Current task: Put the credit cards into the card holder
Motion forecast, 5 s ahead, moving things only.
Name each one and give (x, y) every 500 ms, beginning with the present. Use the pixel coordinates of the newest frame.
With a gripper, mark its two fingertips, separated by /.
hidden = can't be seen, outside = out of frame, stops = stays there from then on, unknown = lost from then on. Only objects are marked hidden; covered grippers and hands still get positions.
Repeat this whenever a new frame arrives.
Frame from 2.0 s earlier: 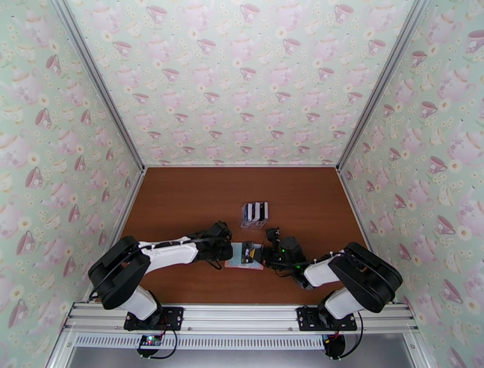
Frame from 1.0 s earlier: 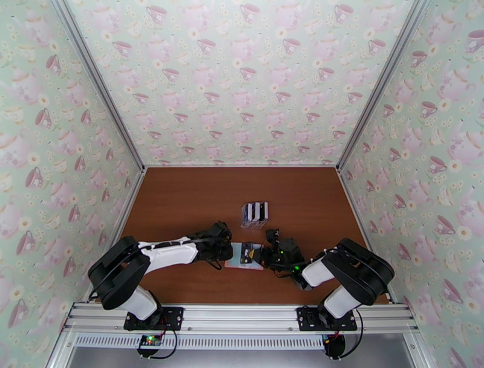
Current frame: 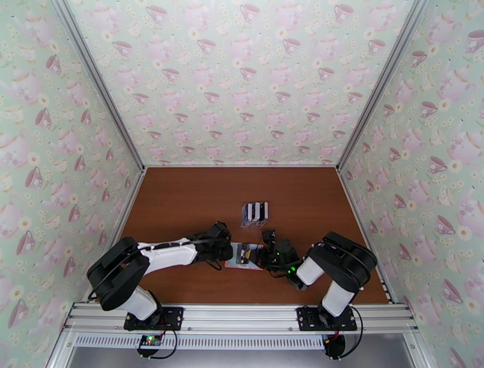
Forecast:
right gripper: (246, 254)/(248, 257) (245, 253)/(248, 257) (246, 251)/(252, 257) (244, 252)/(252, 257) (242, 252)/(249, 257) (239, 252)/(246, 257) (239, 253)/(245, 257) (243, 253)/(246, 257) (240, 253)/(245, 257) (238, 253)/(243, 257) (235, 253)/(242, 257)

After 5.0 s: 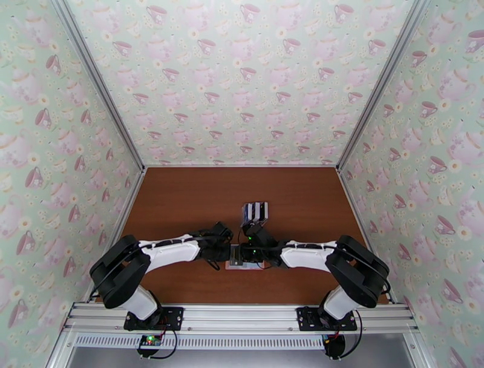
right gripper: (235, 253)/(242, 257) (237, 251)/(244, 255) (241, 247)/(247, 252) (247, 245)/(253, 250) (254, 243)/(258, 248) (257, 243)/(261, 248) (259, 244)/(263, 249) (259, 247)/(264, 252) (259, 249)/(264, 254) (256, 251)/(261, 255) (253, 253)/(259, 257)

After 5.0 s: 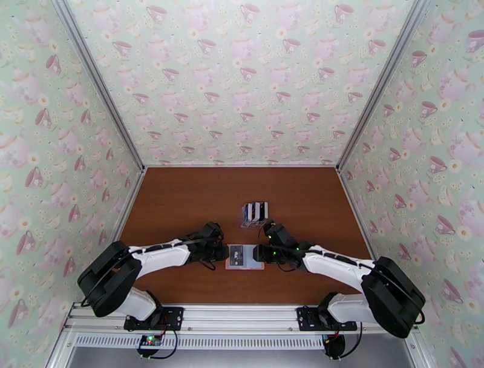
left gripper: (228, 253)/(227, 256) (230, 253)/(228, 256) (231, 253)/(229, 256) (231, 253)/(229, 256) (230, 253)/(228, 256) (230, 253)/(228, 256) (229, 254)/(227, 256) (224, 253)/(221, 256) (219, 252)/(216, 255) (214, 252)/(212, 255) (215, 249)/(213, 252)
right gripper: (253, 253)/(259, 257) (251, 254)/(256, 257) (251, 254)/(256, 257) (256, 254)/(259, 257) (251, 252)/(254, 256) (242, 250)/(246, 253) (235, 248)/(239, 251) (229, 249)/(234, 252) (223, 249)/(228, 253) (218, 250)/(224, 253) (219, 247)/(225, 250)

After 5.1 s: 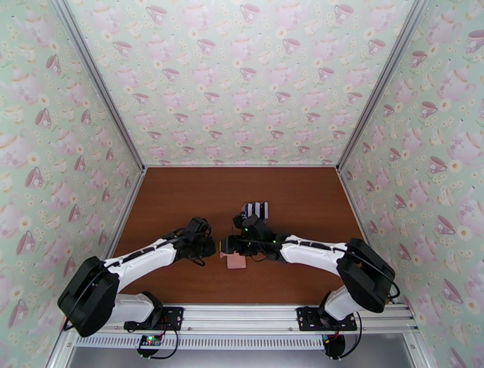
pink card holder: (236, 254) (236, 254) (235, 256) (234, 255) (233, 253) (235, 250) (242, 243) (252, 239) (262, 238) hidden hidden
left gripper: (216, 248)/(213, 251) (230, 245)/(227, 249) (231, 249)/(228, 253) (230, 252)/(228, 255) (229, 253)/(227, 256) (228, 251)/(225, 253) (226, 246)/(223, 248) (225, 244)/(222, 246) (224, 245)/(222, 247) (224, 247)/(222, 249) (223, 249)/(221, 251)
right gripper: (219, 246)/(225, 250) (239, 247)/(246, 252) (240, 252)/(248, 257) (238, 252)/(247, 257) (236, 251)/(243, 255) (238, 248)/(242, 251) (244, 243)/(247, 246) (252, 241)/(255, 244) (258, 240)/(260, 244) (252, 239)/(254, 242) (244, 245)/(246, 248)

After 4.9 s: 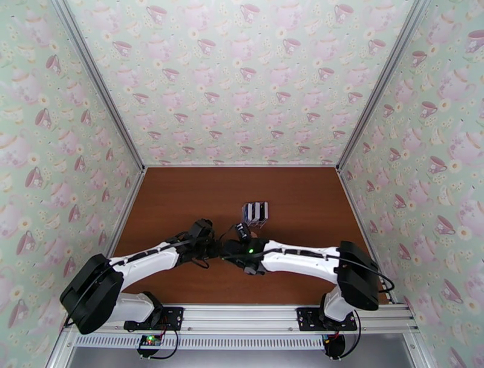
left gripper: (223, 248)/(221, 251) (222, 251)/(219, 253) (220, 250)/(218, 252) (226, 251)/(223, 253) (231, 252)/(229, 255) (237, 253)/(234, 256) (242, 249)/(240, 252) (241, 251)/(239, 254) stops
right gripper: (245, 244)/(247, 247) (238, 254)/(241, 256) (236, 254)/(242, 257) (240, 253)/(246, 257) (244, 252)/(250, 257) (248, 251)/(254, 257) stops

